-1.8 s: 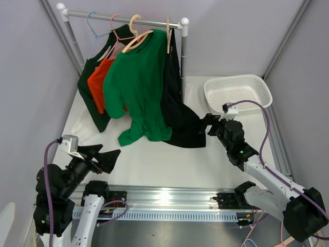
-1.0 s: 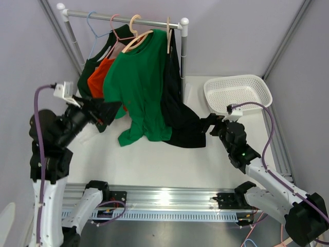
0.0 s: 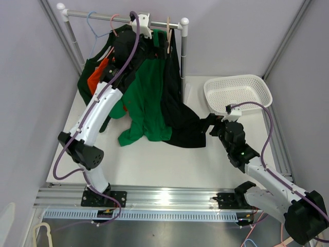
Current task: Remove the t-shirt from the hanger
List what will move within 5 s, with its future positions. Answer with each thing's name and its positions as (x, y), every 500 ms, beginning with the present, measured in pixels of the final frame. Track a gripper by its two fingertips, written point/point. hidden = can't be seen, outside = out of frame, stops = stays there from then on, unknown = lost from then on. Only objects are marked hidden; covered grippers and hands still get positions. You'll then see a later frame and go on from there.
black t-shirt: (180, 105) (180, 105) (177, 101) (171, 97) (156, 101) (154, 102) (157, 126) (164, 135) (180, 131) (197, 85) (236, 70)
green t-shirt: (140, 89) (140, 89) (139, 89) (136, 91) (131, 95) (131, 95) (123, 95) (126, 93) (130, 92) (132, 89) (135, 88)
orange t-shirt: (119, 76) (119, 76) (119, 76) (118, 76) (119, 71) (121, 70) (126, 71) (129, 72) stops
thin beige hanger: (169, 57) (169, 57) (168, 55) (168, 55) hidden hidden (142, 90) (133, 113) (111, 144) (108, 150) (112, 147)
thick peach hanger: (136, 46) (136, 46) (135, 46) (133, 46) (128, 46) (128, 45) (125, 47) (128, 47) (130, 46) (131, 45) (132, 45)
white laundry basket: (238, 95) (238, 95) (238, 95) (238, 95) (238, 95) (238, 95) (238, 95) (238, 95) (238, 95) (239, 95) (244, 93)
robot's left gripper: (148, 40)/(168, 44) (164, 34)/(176, 38) (169, 34)/(169, 34) (161, 29)/(161, 29) (130, 52)/(130, 52) (131, 58)/(131, 58) (140, 56)/(140, 56) (139, 66)/(139, 66) (103, 115)/(103, 115) (115, 118)/(115, 118) (119, 115)/(119, 115)
robot's right gripper: (201, 119)/(217, 121) (201, 120)/(218, 121) (201, 120)/(218, 121) (200, 121)/(216, 122) (161, 130)/(173, 116) (134, 141)/(139, 132) (135, 181)/(135, 181) (162, 154)/(162, 154) (203, 116)/(203, 116) (227, 21)/(227, 21) (270, 9)/(270, 9)

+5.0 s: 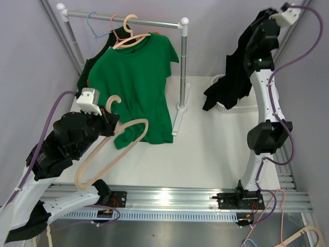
black t-shirt: (239, 69) (234, 92) stops
green t-shirt: (135, 87) (136, 87) (136, 87) (136, 87) (136, 87) (136, 87) (136, 87) (136, 87) (140, 87) (144, 86) (142, 89)
thin beige hanger: (112, 147) (122, 133) (137, 96) (153, 73) (164, 66) (170, 56) (167, 61) (172, 58) (172, 58) (172, 58) (171, 61)
robot's left gripper: (119, 115)/(119, 115) (128, 105)/(128, 105) (142, 65)/(142, 65) (161, 34)/(161, 34) (173, 40)/(173, 40) (146, 37)/(165, 45) (119, 28)/(137, 33) (125, 35)/(140, 38) (133, 37)/(139, 37) (136, 34)/(136, 34) (126, 40)/(126, 40)
robot's right gripper: (268, 15)/(268, 15) (249, 54)/(264, 67) (246, 62)/(265, 72) (233, 84)/(254, 90) (237, 85)/(259, 91) (231, 86)/(252, 91) (227, 86)/(247, 91) (227, 87)/(248, 91) (229, 88)/(251, 92) (229, 89)/(250, 94) (188, 107)/(204, 99)

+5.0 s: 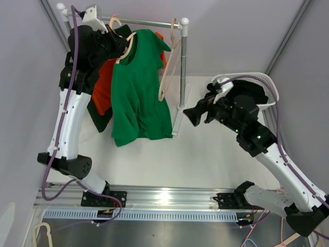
green t-shirt: (141, 90) (138, 114) (138, 119) (142, 132) (150, 151) (178, 135) (234, 75) (250, 75) (249, 85) stops
thick peach hanger: (129, 51) (129, 77) (129, 84) (129, 93) (113, 140) (110, 152) (112, 152) (116, 148) (125, 128) (127, 96) (135, 76)
robot's left gripper: (125, 41)/(125, 41) (126, 70)/(126, 70) (126, 71)/(126, 71) (135, 71)/(135, 71) (121, 113)/(121, 113) (112, 132)/(112, 132) (120, 130)/(120, 130) (124, 127)/(124, 127) (135, 113)/(135, 113) (131, 74)/(131, 74) (138, 54)/(138, 54)
robot's right gripper: (184, 110)/(199, 100) (141, 142)/(147, 123) (127, 145)/(127, 145) (134, 184)/(134, 184) (161, 148)/(161, 148) (201, 111)/(201, 111) (255, 14)/(255, 14) (257, 36)/(257, 36) (253, 81)/(254, 82) (255, 68)/(270, 79) (267, 57)/(287, 70)

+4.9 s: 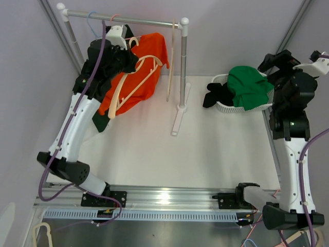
thin beige hanger: (171, 60) (172, 59) (174, 59) (172, 58) (172, 57) (173, 56) (173, 56) (173, 57) (179, 57) (181, 57) (182, 58)
thick peach hanger: (134, 78) (139, 63) (149, 64) (156, 64) (151, 57) (157, 57) (162, 56) (168, 54) (171, 58) (176, 57) (177, 57)
robot's left gripper: (137, 58)/(137, 58) (142, 38)/(142, 38) (155, 39)/(155, 39) (164, 45)/(164, 45) (157, 32)/(157, 32) (165, 35)/(165, 35) (167, 32)/(167, 32) (173, 34)/(173, 34) (170, 38)/(177, 40) (142, 42)/(156, 46) (98, 38)/(118, 40)
robot's right gripper: (269, 55)/(288, 68) (257, 70)/(277, 80) (261, 72)/(283, 82) (257, 75)/(277, 84) (254, 75)/(274, 84) (252, 77)/(273, 84) (253, 78)/(275, 85) (255, 79)/(277, 86) (253, 80)/(273, 86) (248, 83)/(268, 89) (244, 84)/(263, 89)

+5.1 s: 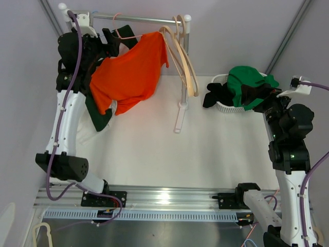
orange t-shirt: (129, 73) (129, 73) (129, 73) (135, 72) (133, 72) (129, 69) (135, 88) (129, 111) (130, 115) (131, 126) (138, 143)
thick peach hanger: (177, 57) (178, 57) (178, 58) (176, 58) (174, 58) (172, 58) (171, 58) stops
pink wire hanger: (125, 47) (125, 47) (125, 47) (127, 46) (126, 45) (120, 40) (124, 61) (112, 80) (118, 85) (121, 90) (119, 107)
robot's left gripper: (101, 38)/(119, 39) (111, 35)/(127, 36) (117, 37)/(127, 37) (123, 37)/(123, 37) (121, 36)/(121, 36) (115, 27)/(115, 27) (119, 52)/(119, 52) (107, 69)/(107, 69) (112, 74)/(112, 74) (118, 79)/(118, 79) (132, 82)/(132, 82)
robot's right gripper: (243, 84)/(263, 89) (244, 84)/(264, 89) (244, 84)/(264, 88) (243, 85)/(263, 90) (242, 86)/(262, 91) (226, 92)/(244, 91) (156, 135)/(166, 118) (121, 156)/(128, 136) (110, 163)/(116, 143) (113, 159)/(113, 159) (135, 188)/(135, 188)

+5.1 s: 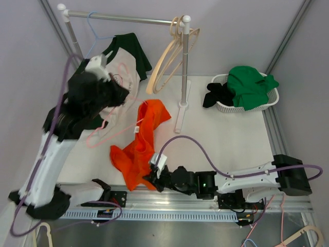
orange t-shirt: (141, 148) (156, 144) (236, 79) (254, 75) (246, 93) (243, 100) stops
pink wire hanger: (118, 112) (85, 163) (91, 159) (101, 144) (110, 110) (113, 88) (112, 73) (123, 60) (139, 48) (153, 55) (164, 58)
robot's left gripper: (127, 91)/(127, 91) (85, 133)/(85, 133) (95, 130)/(95, 130) (108, 119)/(108, 119) (117, 95)/(117, 95) (114, 61)/(114, 61) (115, 54)/(115, 54) (125, 40)/(125, 40) (143, 30)/(143, 30) (162, 38)/(162, 38) (142, 39)/(153, 40)
robot's right gripper: (143, 176)/(143, 176) (191, 119)/(191, 119) (258, 20)/(258, 20) (272, 16)/(272, 16) (235, 108)/(235, 108) (241, 97)/(242, 98) (246, 81)/(260, 91) (260, 66)/(278, 79) (253, 77)/(271, 88) (253, 75)/(272, 86) (250, 77)/(269, 86)

